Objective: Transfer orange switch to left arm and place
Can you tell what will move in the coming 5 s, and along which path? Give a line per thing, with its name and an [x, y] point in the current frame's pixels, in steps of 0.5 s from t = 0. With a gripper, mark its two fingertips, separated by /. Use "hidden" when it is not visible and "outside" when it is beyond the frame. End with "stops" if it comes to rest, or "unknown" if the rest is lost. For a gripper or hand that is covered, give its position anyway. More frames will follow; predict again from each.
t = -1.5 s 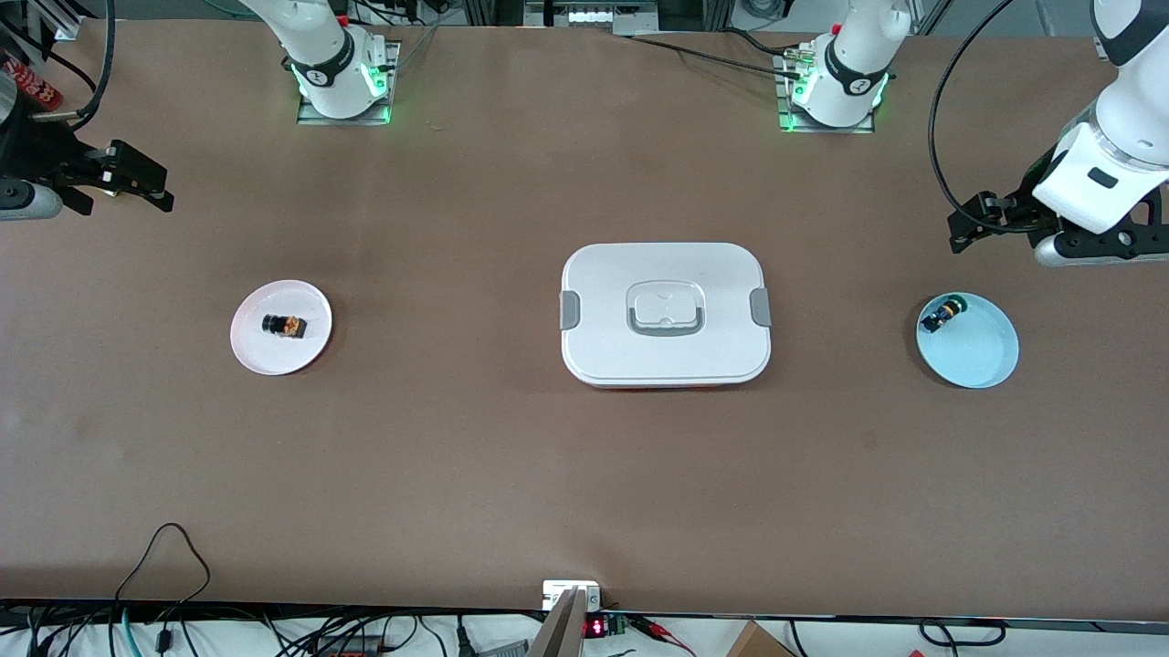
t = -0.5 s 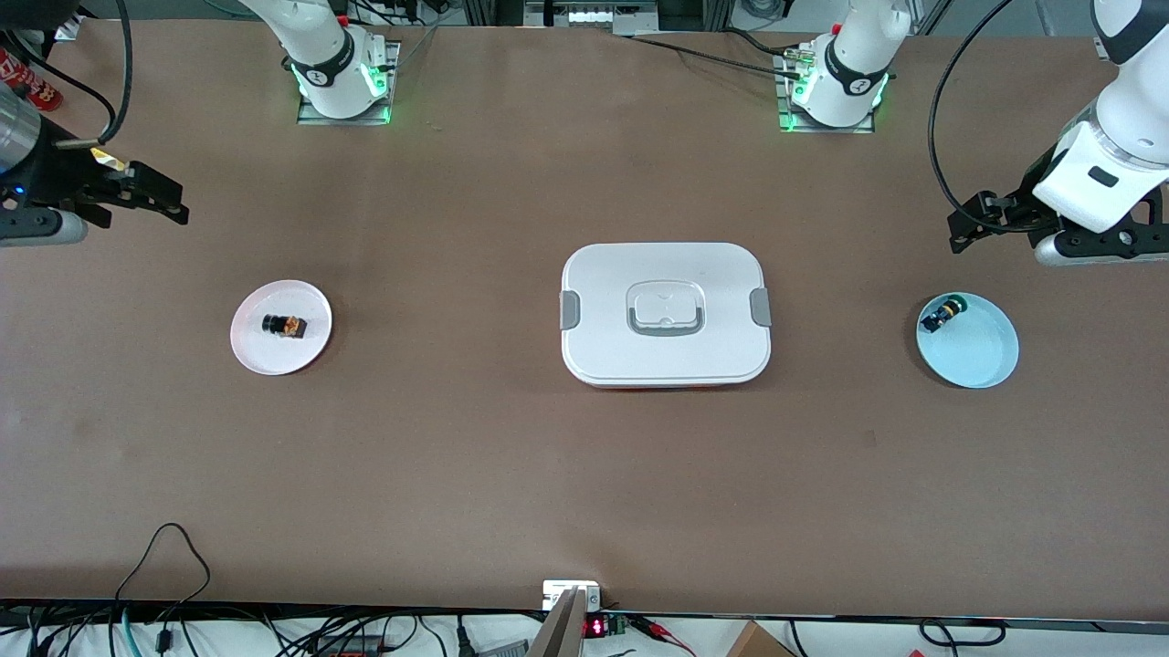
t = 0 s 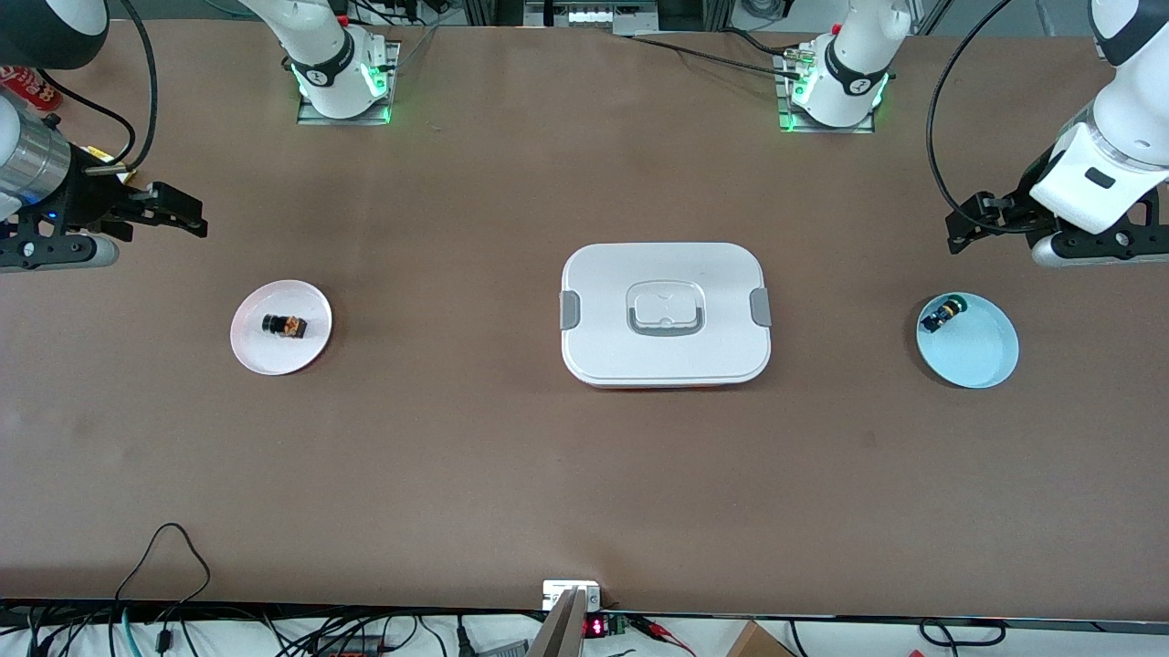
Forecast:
robot's right gripper: [133, 235]/[201, 231] [140, 254]/[207, 251] [161, 281]/[226, 278] [191, 303]/[251, 301] [202, 314]/[258, 313] [224, 328]/[276, 327] [238, 330]/[287, 334] [246, 327]/[293, 331] [254, 329]/[300, 333] [262, 324]/[308, 327] [269, 324]/[305, 326]

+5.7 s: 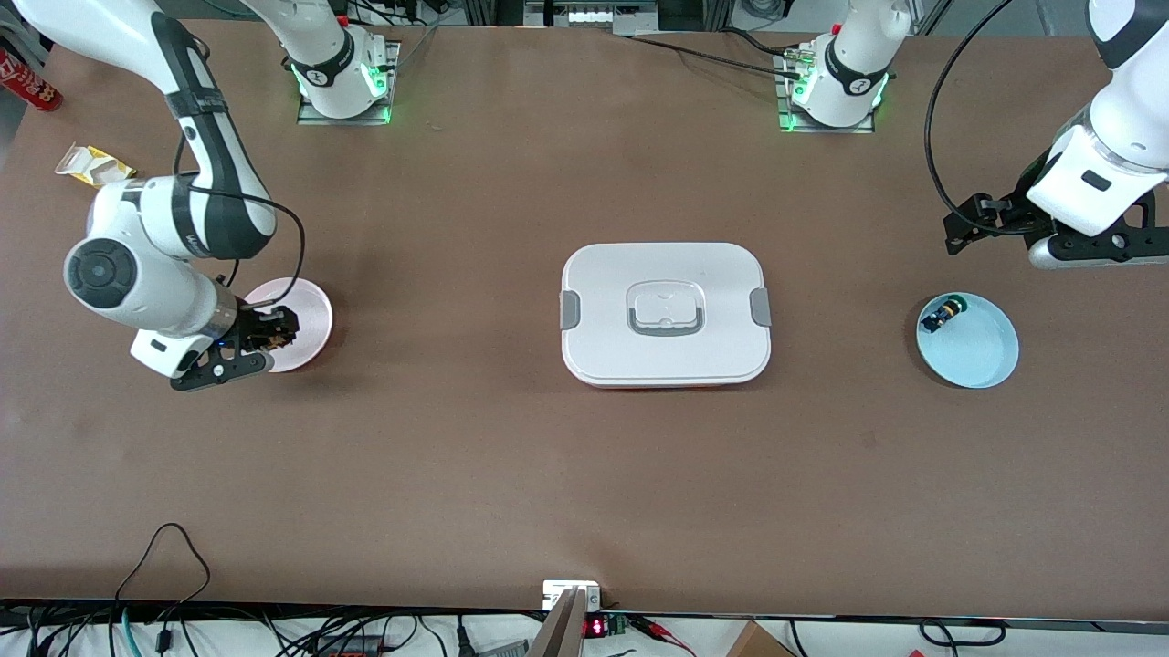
orange and black switch: [278, 328] [278, 337] [344, 319] [415, 296] [496, 253] [576, 209] [614, 188] [627, 184] stops
robot's left gripper: [951, 248]/[1025, 244] [950, 247]/[1023, 244] [940, 224]/[1012, 221] [878, 172]/[937, 175] [796, 142]/[829, 155] [768, 173]/[766, 195] [689, 183]/[679, 203] [648, 176]/[642, 198] [634, 166]/[628, 189] [624, 166]/[620, 182] [621, 168]/[619, 179]
robot's right gripper: [248, 344]/[289, 334] [254, 355]/[294, 336] [306, 340]/[346, 309] [419, 327]/[443, 282] [542, 267]/[553, 216] [604, 235]/[603, 181] [629, 213]/[624, 160] [647, 203]/[643, 147] stops

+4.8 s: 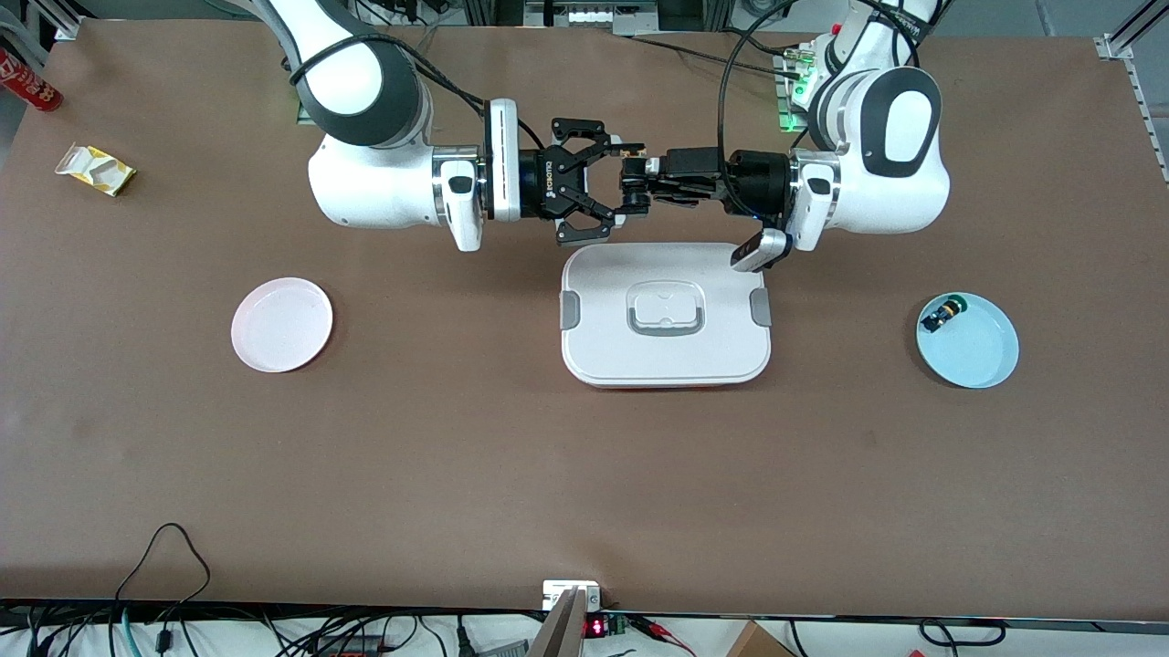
orange and black switch: [634, 183] [634, 182] [637, 176] [656, 185] [710, 214] [791, 242] [866, 268] hidden hidden hidden hidden
robot's left gripper: [621, 168]/[619, 179] [621, 167]/[618, 178] [622, 161]/[619, 171] [641, 172]/[641, 185] [684, 200]/[692, 214] [788, 224]/[802, 240] [873, 252]/[891, 270] [919, 283]/[934, 302] [978, 323]/[986, 344] [984, 331]/[988, 352] [981, 336]/[985, 357]
robot's right gripper: [647, 207]/[643, 152] [645, 210]/[641, 147] [642, 212]/[638, 139] [614, 226]/[609, 152] [508, 268]/[503, 194] [453, 276]/[454, 201] [407, 287]/[423, 231] [387, 271]/[417, 240] [313, 256]/[363, 241] [206, 256]/[273, 243] [130, 249]/[200, 253]

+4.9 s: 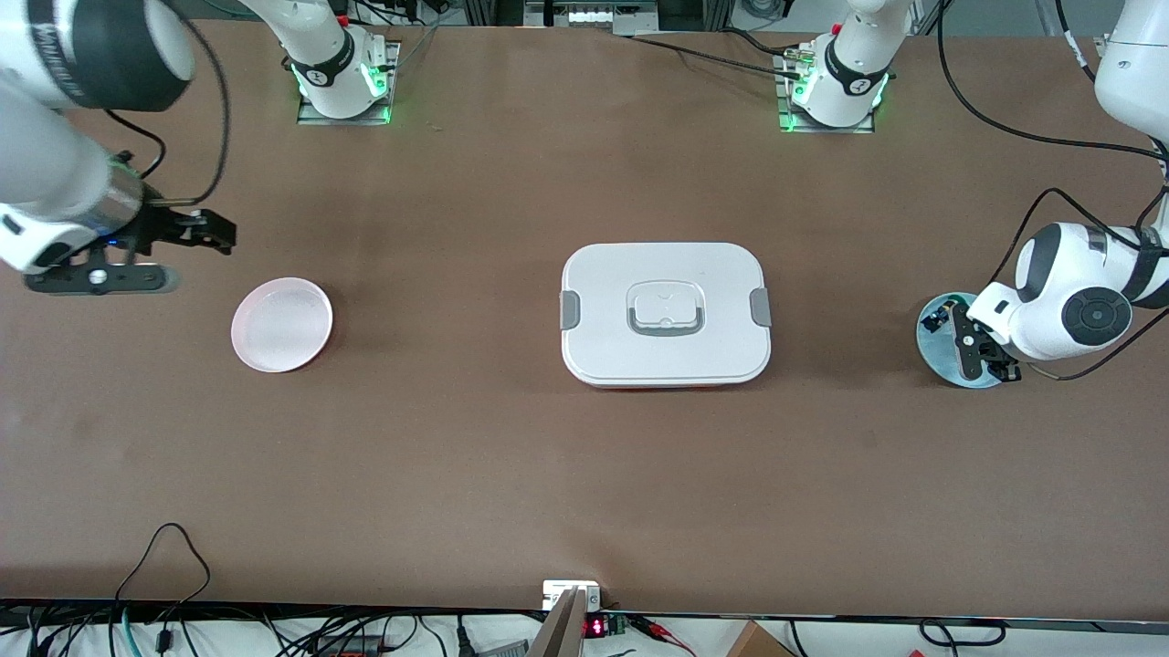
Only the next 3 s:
robot's left gripper: [984, 333]/[988, 354] [979, 338]/[982, 358] [979, 331]/[984, 369] [988, 307]/[993, 358] [969, 266]/[993, 319] [939, 253]/[992, 290] [929, 279]/[994, 290]
robot's right gripper: [150, 249]/[222, 249] [124, 246]/[195, 251] [123, 239]/[194, 241] [103, 228]/[178, 230] [107, 226]/[181, 227] [115, 218]/[189, 215] [117, 216]/[191, 212]

